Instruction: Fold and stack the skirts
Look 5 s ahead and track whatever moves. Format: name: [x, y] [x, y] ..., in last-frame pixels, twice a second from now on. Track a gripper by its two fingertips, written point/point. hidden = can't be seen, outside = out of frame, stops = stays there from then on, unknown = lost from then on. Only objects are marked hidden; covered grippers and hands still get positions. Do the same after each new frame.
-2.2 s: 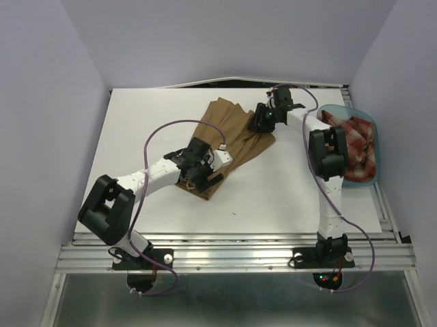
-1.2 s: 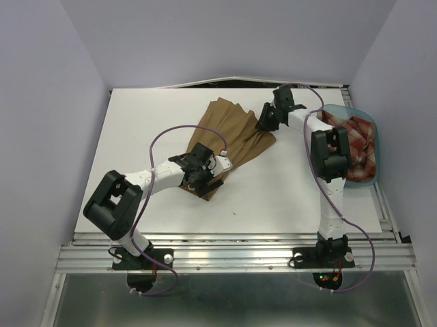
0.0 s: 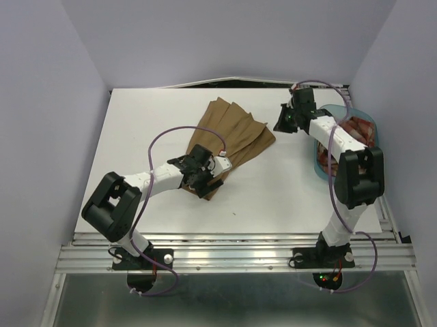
brown pleated skirt: [227, 144] [227, 144] [227, 144] [227, 144] [226, 142] [227, 143] [227, 142] [227, 139] [227, 139] [224, 139] [219, 156]
robot's left gripper: [196, 173]/[206, 191] [196, 173]/[206, 191] [196, 173]/[206, 191] [196, 173]/[207, 191] [196, 173]/[207, 190] [196, 173]/[207, 190] [194, 165]/[203, 186] [201, 169]/[206, 191] [213, 172]/[214, 190] [213, 185]/[213, 185] [224, 189]/[224, 189]
robot's right gripper: [277, 129]/[277, 129] [267, 136]/[273, 138] [260, 125]/[268, 129] [262, 128]/[263, 129] [269, 119]/[269, 119] [274, 142]/[274, 142] [271, 124]/[271, 124] [258, 116]/[274, 117] [228, 127]/[231, 127] [231, 153]/[231, 153] [225, 173]/[225, 173]

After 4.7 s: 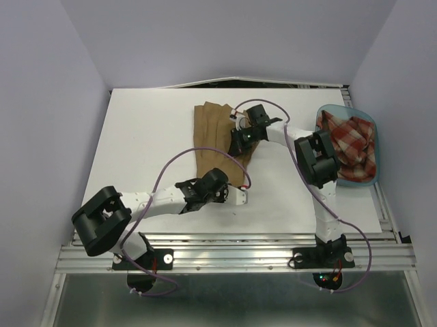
brown pleated skirt: [221, 142] [218, 164] [223, 172] [227, 178] [227, 177] [227, 177] [225, 176] [225, 176] [227, 175] [212, 156] [163, 127]
robot's left gripper: [216, 186]/[216, 186] [228, 194]/[228, 194] [228, 209]/[228, 209] [232, 171]/[232, 171] [221, 153]/[221, 153] [218, 157]/[218, 157] [213, 143]/[216, 154] [208, 120]/[219, 129] [218, 169]/[235, 173] [212, 158]/[228, 160] [152, 127]/[170, 132]
robot's right gripper: [229, 157]/[229, 157] [228, 178]/[229, 177] [222, 116]/[224, 113] [220, 156]/[220, 156] [222, 166]/[222, 165] [222, 166]/[223, 164] [227, 147]/[238, 141] [265, 113]/[279, 111] [279, 124]/[297, 124] [283, 126]/[303, 127] [281, 131]/[299, 132]

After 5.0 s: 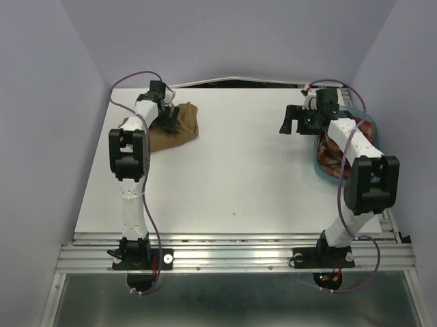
brown pleated skirt: [163, 127] [156, 122] [157, 121] [158, 121] [160, 119] [163, 114] stops
red plaid skirt: [347, 146] [347, 146] [347, 146] [347, 146] [347, 146] [347, 146] [347, 146] [347, 146] [345, 139] [344, 80] [288, 124]
robot's left gripper: [152, 127]/[170, 132] [155, 114]/[167, 127] [140, 74]/[158, 89] [144, 151]/[160, 157] [141, 143]/[157, 145] [142, 126]/[158, 128] [126, 88]/[150, 94] [135, 113]/[157, 120] [133, 117]/[156, 123] [125, 104]/[149, 111] [137, 113]/[159, 125]
robot's right gripper: [281, 131]/[299, 132] [280, 132]/[299, 133] [281, 117]/[299, 117] [284, 122]/[304, 121] [285, 137]/[304, 136] [293, 135]/[314, 133] [341, 107]/[366, 108] [327, 149]/[347, 147] [351, 123]/[351, 123] [378, 33]/[378, 33] [266, 115]/[266, 115]

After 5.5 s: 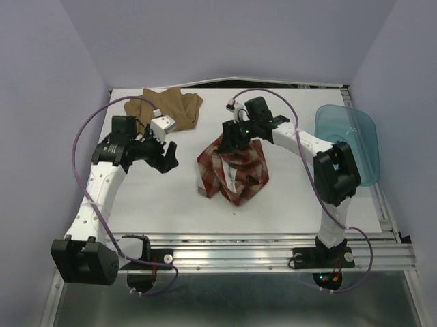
red plaid skirt: [233, 168] [233, 168] [233, 168] [233, 165] [232, 160] [234, 157] [235, 158] [236, 160] [235, 161] [230, 157] [228, 156]
robot's left gripper: [165, 151]/[178, 163] [189, 158]/[202, 170] [198, 172]/[206, 177] [204, 172]/[206, 173] [202, 156]/[202, 156] [196, 155]/[202, 160] [219, 158]/[225, 165] [221, 152]/[221, 152] [221, 144]/[221, 144] [210, 137]/[210, 138] [205, 142]/[206, 142]
robot's right gripper: [218, 150]/[227, 146] [251, 134]/[265, 129] [259, 184]/[270, 179] [254, 180]/[263, 175] [256, 153]/[256, 153] [255, 123]/[255, 123] [249, 131]/[249, 131] [245, 132]/[245, 132] [257, 151]/[269, 150] [255, 174]/[262, 175] [244, 172]/[251, 175]

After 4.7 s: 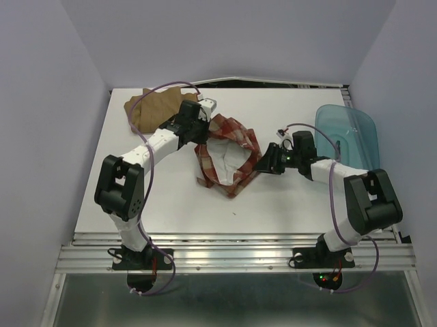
red plaid skirt: [228, 155] [227, 156] [227, 156] [222, 144] [224, 123] [238, 86] [244, 84] [244, 144] [244, 144] [231, 159] [226, 167]
robot's left gripper: [206, 138]/[207, 138] [203, 142]/[203, 142] [202, 143]/[202, 143] [183, 128]/[183, 128] [175, 98]/[176, 99] [197, 51]/[198, 51] [191, 85]/[195, 88] [176, 168]/[185, 185] [189, 154]/[195, 159] [193, 155]/[200, 159] [183, 148]/[190, 152]
robot's right gripper: [252, 168]/[257, 170] [244, 172]/[250, 176] [243, 172]/[245, 173] [264, 132]/[264, 132] [287, 89]/[287, 89] [298, 41]/[298, 41] [306, 76]/[306, 76] [291, 186]/[302, 169] [281, 163]/[285, 160] [263, 187]/[263, 186] [229, 168]/[229, 167]

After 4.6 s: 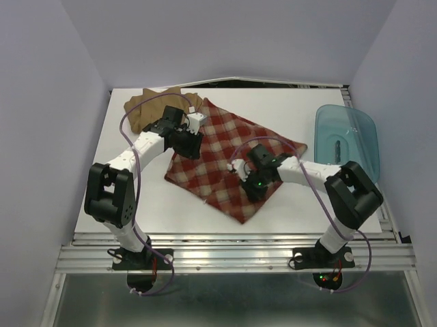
red plaid skirt: [229, 161] [226, 169] [222, 176] [221, 181] stops
robot's left gripper: [191, 153]/[199, 157] [184, 152]/[191, 156] [194, 150]/[200, 153] [197, 138]/[205, 143] [188, 153]/[197, 159] [190, 163]/[197, 168] [190, 167]/[196, 171] [188, 162]/[195, 166] [170, 121]/[179, 128] [165, 128]/[174, 134] [167, 143]/[174, 148]
robot's right gripper: [250, 200]/[250, 200] [246, 152]/[247, 152] [266, 176]/[266, 176] [240, 191]/[242, 191] [258, 149]/[263, 148] [252, 152]/[254, 152] [250, 169]/[251, 169] [266, 158]/[268, 157] [248, 119]/[259, 109] [237, 124]/[241, 112] [237, 124]/[238, 122]

